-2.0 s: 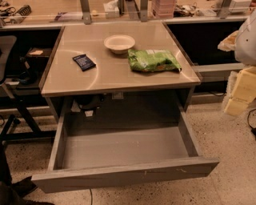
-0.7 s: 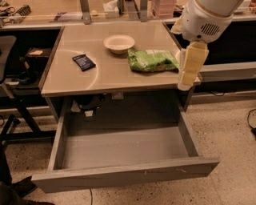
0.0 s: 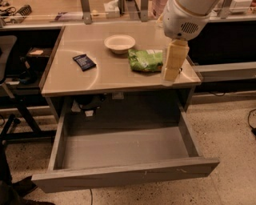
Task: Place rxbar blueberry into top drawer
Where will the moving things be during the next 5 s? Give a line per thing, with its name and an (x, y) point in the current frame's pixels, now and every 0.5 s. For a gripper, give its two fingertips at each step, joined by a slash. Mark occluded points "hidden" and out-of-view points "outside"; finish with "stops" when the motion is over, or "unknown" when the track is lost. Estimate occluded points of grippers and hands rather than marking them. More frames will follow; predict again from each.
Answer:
robot gripper: (167, 84)/(157, 24) (145, 76)/(134, 22) (135, 70)/(124, 20) (128, 67)/(118, 20) (121, 67)/(110, 20) (111, 62)/(99, 19) (103, 62)/(90, 20) (98, 63)/(83, 22) (94, 65)/(80, 25) (91, 69)/(77, 29) (89, 69)/(76, 29)

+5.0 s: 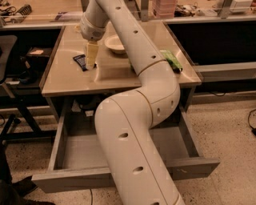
robot gripper: (89, 69)/(76, 29) (88, 70)/(74, 32) (88, 71)/(76, 33) (88, 71)/(79, 34) (88, 71)/(83, 35) (87, 73)/(83, 39) (85, 73)/(83, 42) (86, 75)/(84, 44) (86, 75)/(85, 44) (84, 73)/(82, 42) (83, 75)/(81, 44)

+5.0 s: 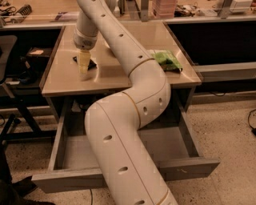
robot gripper: (83, 75)/(81, 44) (82, 76)/(78, 46) (80, 74)/(76, 51) (78, 70)/(75, 56) (77, 66)/(76, 60) (77, 66)/(76, 60) (77, 66)/(76, 60) (78, 68)/(76, 57) (80, 75)/(76, 49) (83, 77)/(81, 45) (85, 76)/(87, 45)

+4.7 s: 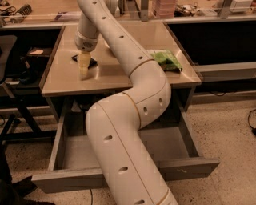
dark blue RXBAR blueberry bar: (84, 60) (84, 60) (84, 61) (84, 61) (84, 61) (84, 62) (84, 66) (84, 68) (84, 68) (91, 60) (96, 61)
robot gripper: (83, 77)/(82, 45) (86, 76)/(89, 46) (85, 76)/(90, 46) (83, 76)/(89, 47) (81, 76)/(87, 47) (81, 76)/(85, 54) (80, 74)/(82, 60) (80, 73)/(81, 63) (80, 73)/(81, 63) (87, 65)/(89, 56) (91, 65)/(93, 57)

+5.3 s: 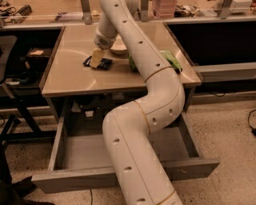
dark blue RXBAR blueberry bar: (98, 63) (98, 55) (100, 52) (102, 52) (104, 52) (100, 48) (102, 45) (109, 45) (117, 45) (125, 46) (133, 50)
robot gripper: (93, 67)/(95, 59) (93, 59)/(95, 51) (94, 57)/(97, 48) (96, 57)/(98, 48) (98, 56)/(100, 48) (94, 53)/(96, 44) (95, 50)/(98, 41) (102, 50)/(105, 41) (109, 49)/(112, 40) (115, 50)/(119, 41) (123, 54)/(127, 44)

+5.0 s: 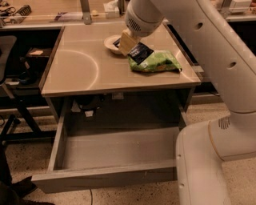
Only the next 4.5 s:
dark blue RXBAR blueberry bar: (133, 50) (142, 58) (144, 65) (144, 69) (144, 79) (143, 91) (142, 104) (137, 111) (135, 112) (136, 116)
robot gripper: (123, 54)/(127, 44) (131, 62)/(135, 52) (134, 69)/(138, 59) (133, 73)/(137, 63) (132, 82)/(137, 72) (132, 94)/(136, 85) (131, 106)/(135, 98) (126, 113)/(131, 104) (125, 115)/(129, 106) (127, 119)/(131, 110)

